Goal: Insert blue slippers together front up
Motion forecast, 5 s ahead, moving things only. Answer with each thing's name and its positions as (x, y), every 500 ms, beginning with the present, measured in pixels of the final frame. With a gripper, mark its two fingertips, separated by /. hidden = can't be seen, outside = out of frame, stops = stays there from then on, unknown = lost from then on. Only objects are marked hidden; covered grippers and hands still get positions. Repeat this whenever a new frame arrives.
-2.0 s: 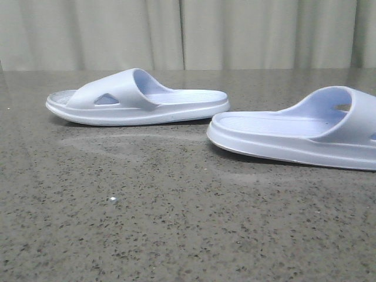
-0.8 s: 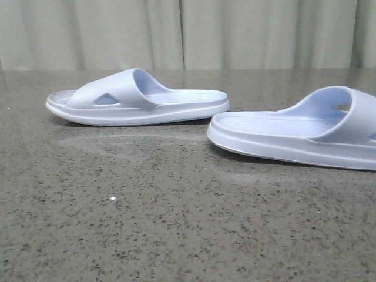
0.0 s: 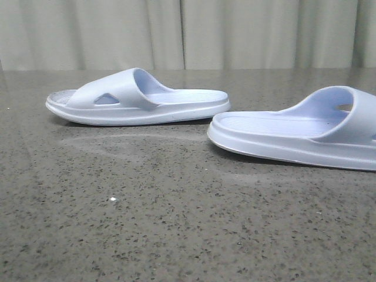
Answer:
light blue slipper: (137, 102) (137, 102) (137, 102) (137, 102) (137, 102) (137, 102) (137, 102) (137, 102) (132, 96) (100, 77) (97, 47)
light blue slipper: (322, 134) (322, 134) (322, 134) (322, 134) (322, 134) (315, 130) (315, 130) (315, 130) (311, 123) (292, 81) (272, 1)
left gripper: outside outside outside outside outside outside (56, 80)/(39, 97) (65, 89)/(49, 105) (63, 88)/(48, 97) (28, 51)/(11, 60) (13, 23)/(0, 33)

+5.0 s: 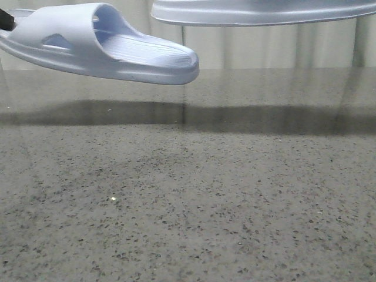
light blue slipper: (97, 47) (102, 39) (113, 37) (113, 69) (121, 79) (118, 78) (121, 80) (137, 90) (138, 104) stops
light blue slipper: (272, 1) (275, 5) (266, 16) (223, 45) (193, 63) (187, 66) (198, 71) (211, 80) (201, 80) stops
left gripper: (13, 23)/(0, 33) (21, 22)/(7, 35) (32, 21)/(18, 35) (43, 23)/(27, 36) (55, 37)/(39, 49) (51, 38)/(35, 49) (50, 38)/(33, 50) (67, 50)/(49, 63) (51, 37)/(31, 59) (22, 5)/(5, 26) outside
right gripper: outside outside (351, 5)/(364, 18) (293, 35)/(306, 46) (254, 57)/(267, 66) (251, 56)/(264, 68) (282, 37)/(290, 58) (300, 29)/(307, 50) (309, 25)/(316, 43) (327, 17)/(332, 31) outside

